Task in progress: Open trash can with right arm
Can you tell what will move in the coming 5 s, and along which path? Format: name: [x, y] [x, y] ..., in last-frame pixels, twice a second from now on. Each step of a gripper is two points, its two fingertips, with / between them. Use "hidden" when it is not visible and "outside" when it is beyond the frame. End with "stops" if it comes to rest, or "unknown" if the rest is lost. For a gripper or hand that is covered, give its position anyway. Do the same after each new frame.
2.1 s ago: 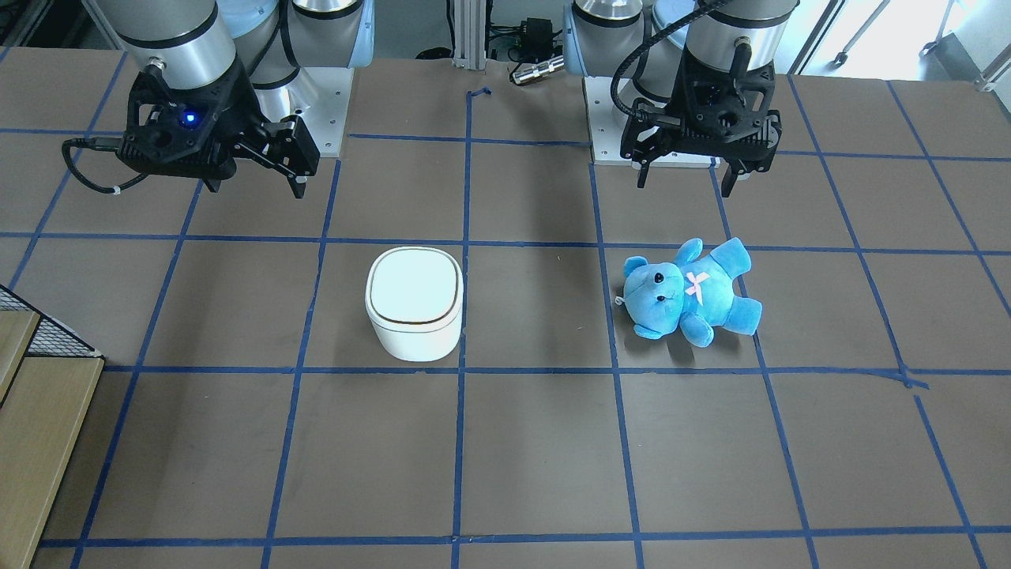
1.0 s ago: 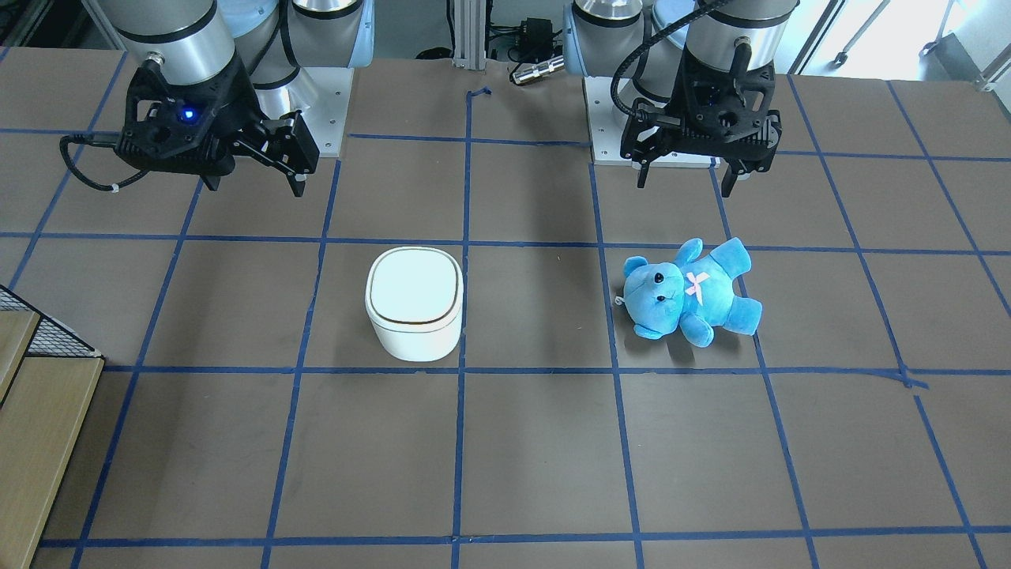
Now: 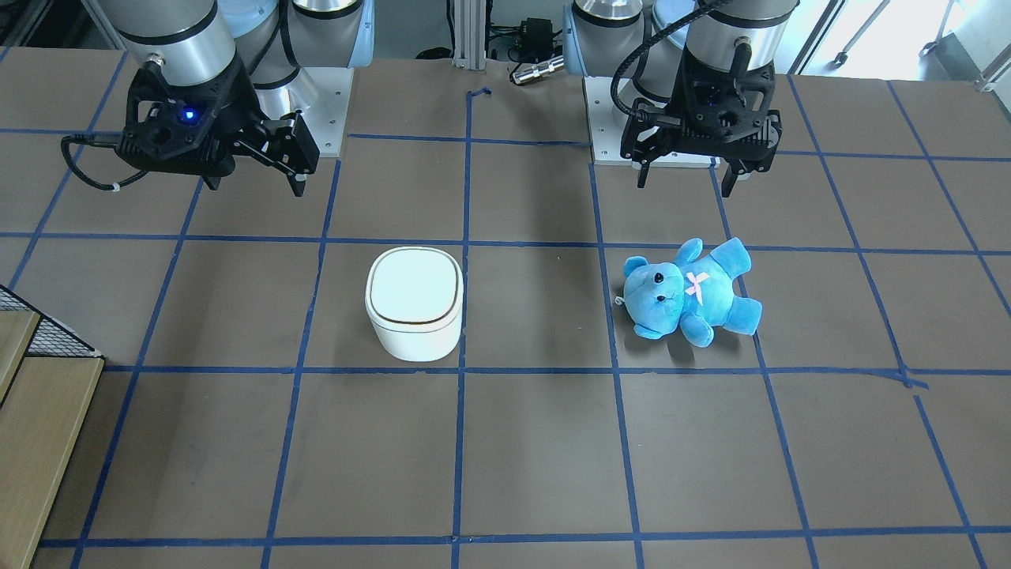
robot's right gripper: [296, 190]/[219, 183] [297, 191]/[221, 183] [298, 191]/[221, 183] [298, 191]/[221, 184] [299, 192]/[222, 185] [299, 200]/[250, 195] [303, 211]/[303, 211] [349, 251]/[349, 251] [371, 276]/[371, 276] [377, 276]/[377, 276] [380, 277]/[380, 277]

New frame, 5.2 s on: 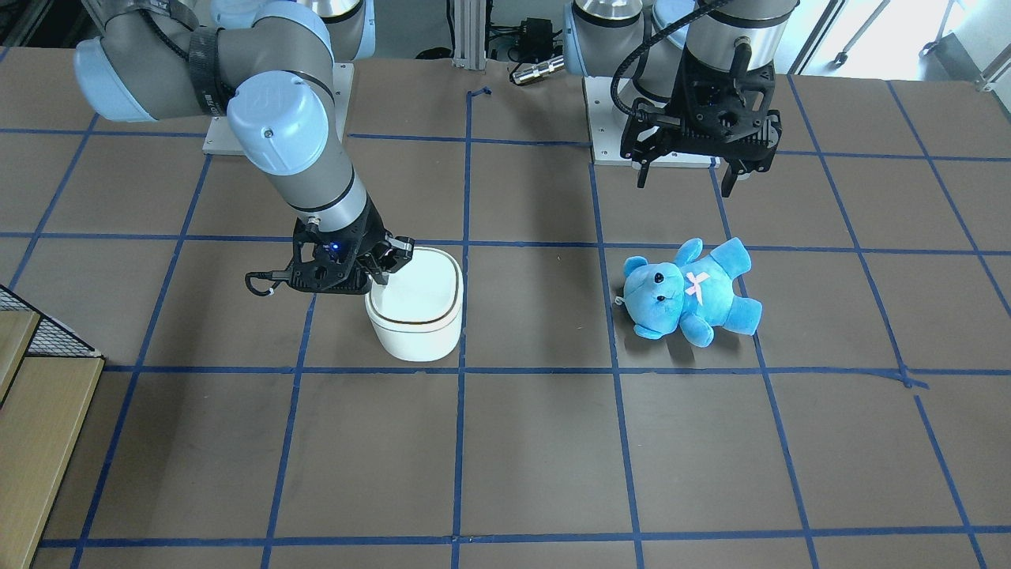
white trash can lid: [414, 284] [414, 285] [414, 286] [417, 282] [424, 274] [431, 266] stops
robot's right gripper: [380, 278]/[380, 278] [380, 280]/[380, 280] [380, 281]/[380, 281] [375, 279]/[375, 279] [361, 265]/[344, 264] [351, 245]/[285, 237] [315, 228]/[243, 221] [298, 210]/[223, 203] [296, 187]/[220, 180] stops

